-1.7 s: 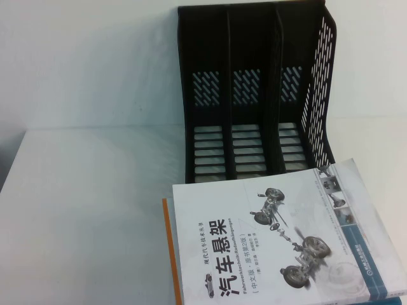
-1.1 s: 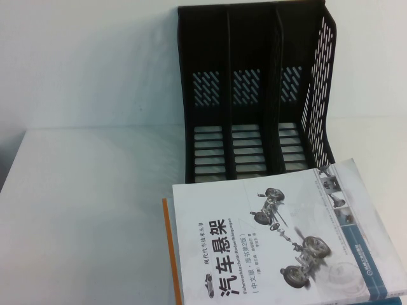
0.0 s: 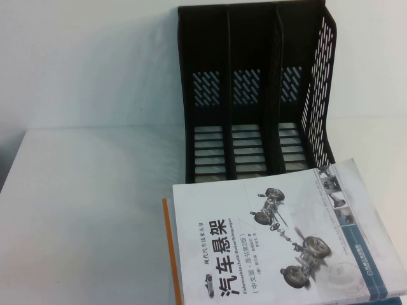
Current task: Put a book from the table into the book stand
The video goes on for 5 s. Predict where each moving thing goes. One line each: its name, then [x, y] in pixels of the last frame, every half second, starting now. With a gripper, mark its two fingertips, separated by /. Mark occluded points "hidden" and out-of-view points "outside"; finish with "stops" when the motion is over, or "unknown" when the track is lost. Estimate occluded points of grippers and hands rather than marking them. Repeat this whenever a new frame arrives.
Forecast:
white book with car suspension cover: [281, 239] [281, 239] [281, 239] [281, 239] [281, 239] [278, 239] [272, 240] [249, 241] [225, 243] [223, 243] [211, 215]
left gripper: outside outside outside outside [64, 236]/[62, 250] [76, 234]/[72, 244] [95, 229]/[89, 234] [122, 239]/[111, 250] [149, 250]/[132, 266] [169, 245]/[159, 253] [170, 210]/[165, 215]
right gripper: outside outside outside outside outside outside [373, 231]/[378, 245] [352, 234]/[356, 248] [330, 237]/[335, 252] [329, 238]/[333, 253] [344, 215]/[348, 230]

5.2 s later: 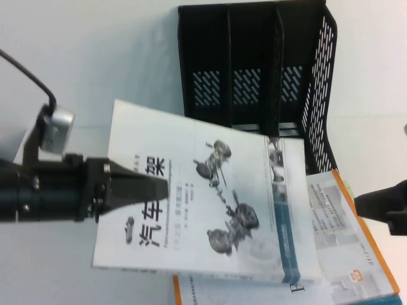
white book with car suspension cover: [203, 196] [130, 70] [142, 58] [158, 70] [174, 83] [199, 38] [188, 26] [168, 51] [169, 78] [186, 100] [196, 101]
left gripper: [167, 189]/[162, 193] [105, 45]/[99, 50] [126, 28]/[114, 32] [147, 44]/[134, 46] [167, 59]/[153, 60] outside outside outside [167, 52]/[151, 50] [186, 79]/[170, 76] [179, 62]/[162, 59]
right gripper: [355, 200]/[357, 214] [370, 201]/[372, 217] [374, 210]/[376, 227] [376, 215]/[379, 231] [378, 219]/[382, 236] [381, 215]/[384, 232] [382, 213]/[385, 230] [382, 213]/[385, 230] [382, 213]/[385, 230] [382, 213]/[385, 230] [391, 210]/[395, 227]

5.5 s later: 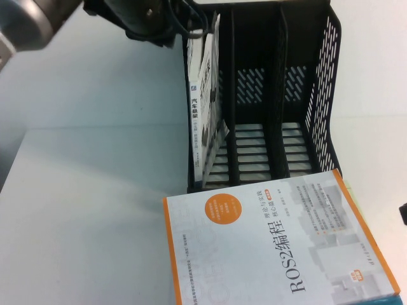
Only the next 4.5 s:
white book with car suspension cover: [206, 102] [214, 101] [218, 100] stops
left gripper: [172, 46]/[153, 42] [125, 112]/[123, 140] [106, 180]/[109, 221] [67, 209]/[70, 263] outside outside outside outside outside outside

